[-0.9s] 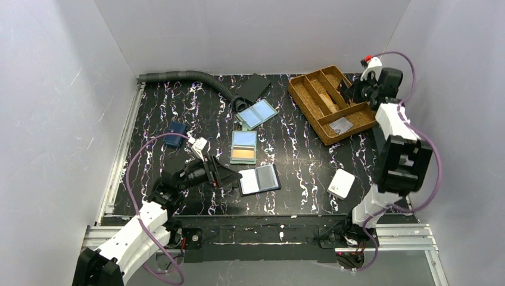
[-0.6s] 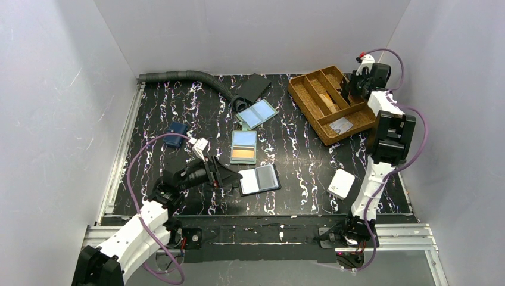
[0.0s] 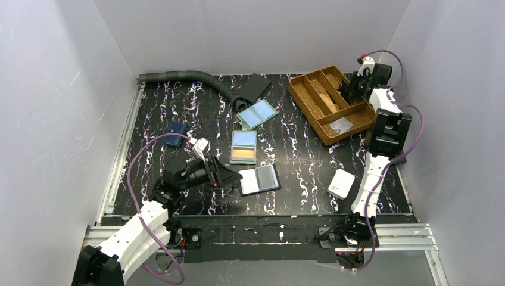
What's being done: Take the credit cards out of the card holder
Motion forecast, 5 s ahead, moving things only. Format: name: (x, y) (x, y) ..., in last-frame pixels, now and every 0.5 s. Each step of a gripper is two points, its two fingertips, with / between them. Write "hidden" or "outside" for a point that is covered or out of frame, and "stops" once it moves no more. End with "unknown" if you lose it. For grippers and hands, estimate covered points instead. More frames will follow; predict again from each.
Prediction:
left gripper: (239, 179)/(241, 175) (239, 179)/(241, 175) (239, 177)/(241, 173) (238, 174)/(240, 170) (237, 174)/(239, 171) (239, 178)/(242, 175) (248, 184)/(252, 180) (255, 183)/(259, 179) (260, 181)/(266, 177) (262, 179)/(270, 177) (264, 179)/(274, 177)
right gripper: (340, 88)/(343, 94) (340, 89)/(343, 94) (348, 87)/(350, 92) (349, 90)/(352, 95) (334, 110)/(343, 118) (322, 135)/(333, 143) (318, 145)/(329, 153) (311, 147)/(322, 154) (304, 148)/(316, 155) (301, 150)/(312, 156) (298, 151)/(309, 156)

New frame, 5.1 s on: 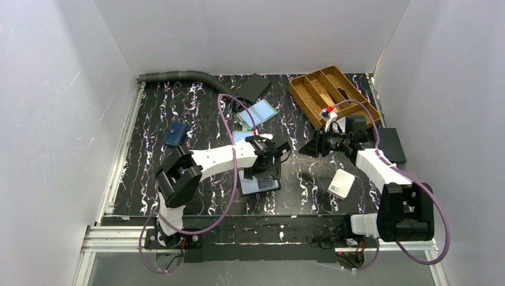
open black card holder: (259, 179) (259, 179) (259, 179) (259, 179) (256, 182) (255, 184) (252, 186) (251, 187) stops
left gripper: (264, 179)/(274, 177) (264, 180)/(275, 179) (263, 181)/(274, 180) (262, 182)/(273, 181) (259, 185)/(269, 183) (256, 187)/(265, 184) (255, 188)/(263, 184) (254, 188)/(260, 183) (254, 188)/(260, 184) (254, 190)/(260, 185) (253, 192)/(259, 188)
right gripper: (298, 151)/(309, 156) (298, 151)/(309, 156) (298, 151)/(309, 156) (298, 151)/(309, 156) (297, 152)/(308, 157) (288, 159)/(298, 163) (278, 169)/(287, 171) (275, 173)/(282, 174) (268, 176)/(276, 177) (259, 176)/(266, 177) (255, 179)/(261, 181)

